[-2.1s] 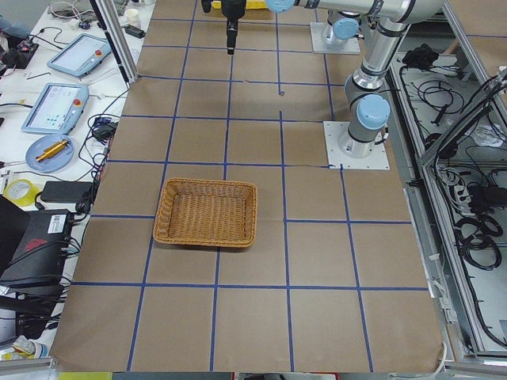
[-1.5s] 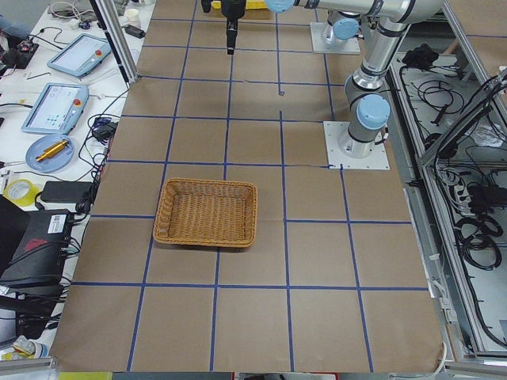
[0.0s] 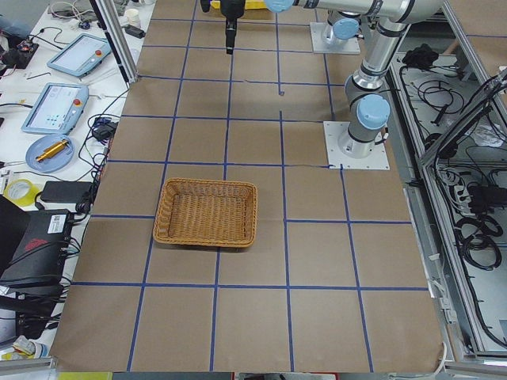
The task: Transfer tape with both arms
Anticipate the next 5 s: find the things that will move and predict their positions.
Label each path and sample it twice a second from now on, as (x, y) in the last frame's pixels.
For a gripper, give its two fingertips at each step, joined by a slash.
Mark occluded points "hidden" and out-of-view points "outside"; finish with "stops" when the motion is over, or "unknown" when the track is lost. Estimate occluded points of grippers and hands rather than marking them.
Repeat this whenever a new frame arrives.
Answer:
robot's right gripper: outside outside outside outside outside outside outside outside outside (227, 4)/(229, 3) (221, 41)/(225, 40)

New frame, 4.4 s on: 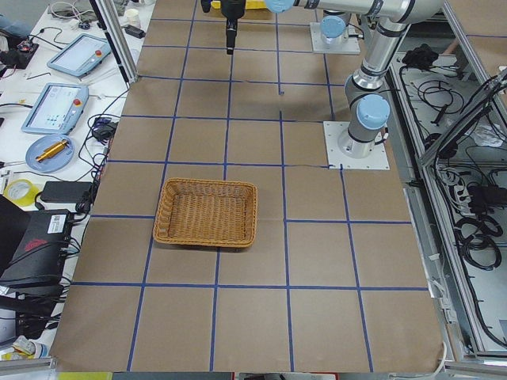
yellow tape roll: hidden hidden hidden (228, 71) (228, 74) (229, 78) (229, 79) (229, 79) (229, 80) (230, 81) (222, 80)
robot's left gripper: (230, 55)/(231, 38) (231, 54)/(231, 38) (231, 54)/(232, 37) (231, 56)/(232, 39) (228, 61)/(229, 45) (224, 68)/(225, 52) (216, 77)/(217, 64) (216, 83)/(218, 69) (224, 85)/(226, 71) (231, 91)/(232, 81) (229, 89)/(230, 86)
robot's right gripper: outside (222, 32)/(226, 31) (218, 64)/(222, 64) (219, 76)/(222, 74) (219, 81)/(225, 80) (212, 64)/(227, 60) (216, 22)/(226, 14) (227, 6)/outside (229, 1)/outside outside outside

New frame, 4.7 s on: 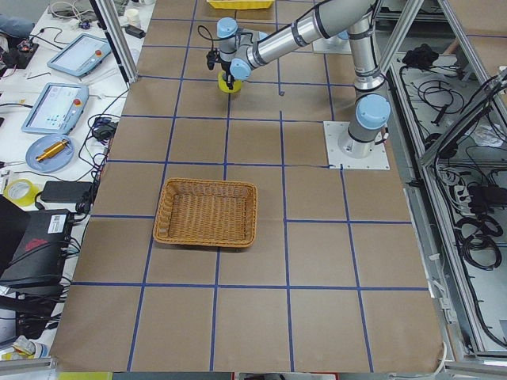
yellow tape roll: (230, 81) (218, 79) (208, 82) (210, 131) (212, 181) (210, 209) (208, 216) stops
robot's left gripper: (231, 91)/(232, 85) (226, 87)/(226, 84) (204, 90)/(204, 87) (196, 139)/(198, 134) (203, 198)/(205, 193) (204, 220)/(207, 215) (191, 214)/(202, 196) (187, 163)/(197, 146) (198, 114)/(203, 96) (216, 68)/(217, 52) (233, 50)/(232, 35)

